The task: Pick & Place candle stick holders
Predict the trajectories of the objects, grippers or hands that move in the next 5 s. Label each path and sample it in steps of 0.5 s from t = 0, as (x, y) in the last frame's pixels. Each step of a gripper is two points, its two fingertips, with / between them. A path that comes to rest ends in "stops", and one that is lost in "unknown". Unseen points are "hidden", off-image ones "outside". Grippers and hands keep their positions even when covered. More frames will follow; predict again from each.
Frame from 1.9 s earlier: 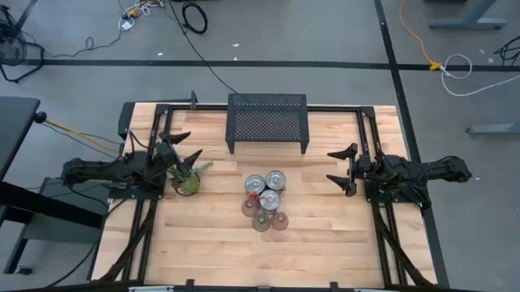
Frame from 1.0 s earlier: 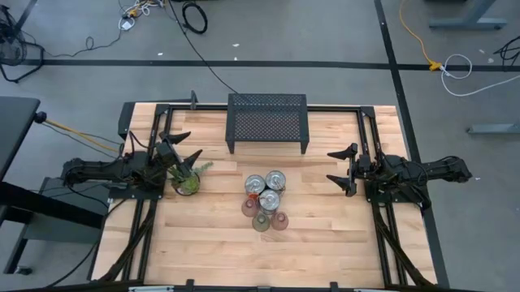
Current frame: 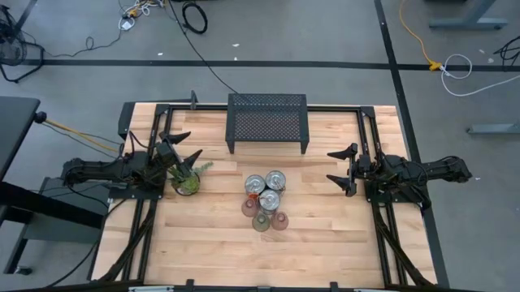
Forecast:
robot's right gripper: (325, 176)/(327, 155) (327, 171)/(329, 151) (338, 142)/(346, 129) (363, 136)/(360, 122) (301, 115)/(316, 98) (284, 159)/(291, 145) (281, 172)/(288, 160) (278, 177)/(286, 166) (278, 176)/(286, 165) (279, 177)/(286, 166) (277, 179)/(283, 170)

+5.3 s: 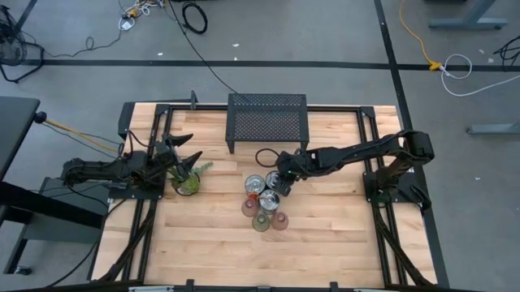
dark can with silver lid: (275, 182) (276, 181) (277, 175) (279, 147) (277, 107) (273, 105) (270, 103) stops
robot's right gripper: (279, 177)/(282, 173) (281, 176)/(281, 176) (280, 168)/(280, 168) (285, 133)/(285, 133) (285, 96)/(285, 96) (279, 86)/(279, 86) (276, 87)/(276, 87) (274, 90)/(274, 90) (273, 91)/(273, 91) (275, 88)/(275, 88) (274, 88)/(275, 87)

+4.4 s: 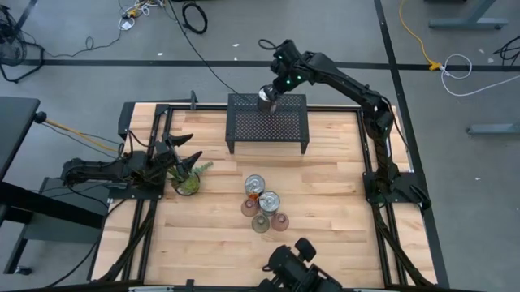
robot's right gripper: (274, 88)/(274, 88) (274, 88)/(275, 87) (270, 85)/(273, 83) (270, 87)/(274, 83) (271, 156)/(274, 147) (290, 203)/(294, 191) (299, 232)/(305, 222) (288, 231)/(293, 222) (279, 226)/(284, 217) (273, 222)/(280, 211) (274, 219)/(277, 214)

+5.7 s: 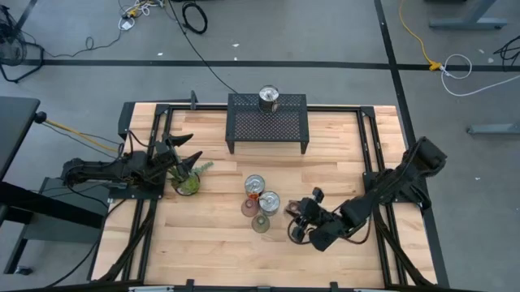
pink glass candlestick holder: (292, 209) (304, 176) (303, 145) (296, 127) (292, 122) stops
robot's right gripper: (285, 209)/(289, 204) (297, 177)/(300, 171) (295, 141)/(299, 136) (291, 121)/(295, 117) (283, 121)/(287, 116) (284, 120)/(287, 116) (284, 120)/(288, 116) (284, 118)/(290, 112) (285, 118)/(293, 110) (289, 120)/(299, 108) (293, 166)/(298, 152)

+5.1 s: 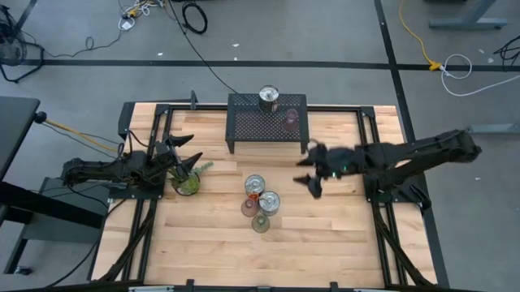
purple can with silver lid: (269, 204) (269, 204) (269, 204) (271, 205) (273, 206) (273, 195) (272, 181) (281, 157) (295, 126) (305, 101) (300, 99)
robot's right gripper: (292, 179)/(296, 165) (282, 203)/(289, 190) (275, 197)/(282, 187) (275, 195)/(279, 189) (277, 195)/(277, 194) (273, 194)/(273, 194) (272, 176)/(272, 176) (292, 141)/(292, 141) (315, 106)/(315, 106) (322, 86)/(322, 86) (312, 79)/(312, 79)

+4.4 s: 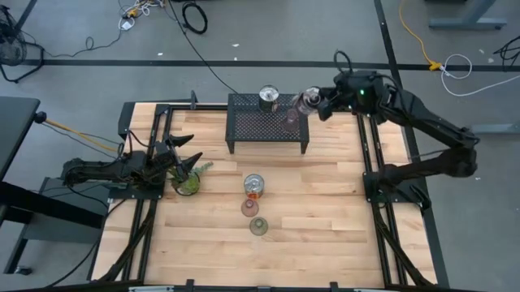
purple can with silver lid: (306, 101) (301, 100) (295, 98) (290, 98) stops
robot's left gripper: (194, 136)/(202, 153) (194, 136)/(202, 153) (194, 136)/(202, 153) (194, 136)/(202, 152) (194, 136)/(202, 152) (194, 136)/(202, 152) (194, 136)/(202, 152) (194, 136)/(202, 152) (194, 136)/(202, 152) (192, 133)/(198, 146) (188, 115)/(198, 129)
robot's right gripper: (321, 90)/(321, 90) (314, 79)/(314, 79) (302, 83)/(302, 83) (300, 87)/(300, 87) (299, 89)/(299, 89) (297, 90)/(297, 90) (296, 90)/(297, 89) (297, 85)/(300, 83) (294, 113)/(296, 109) (291, 131)/(293, 126) (291, 133)/(292, 127)

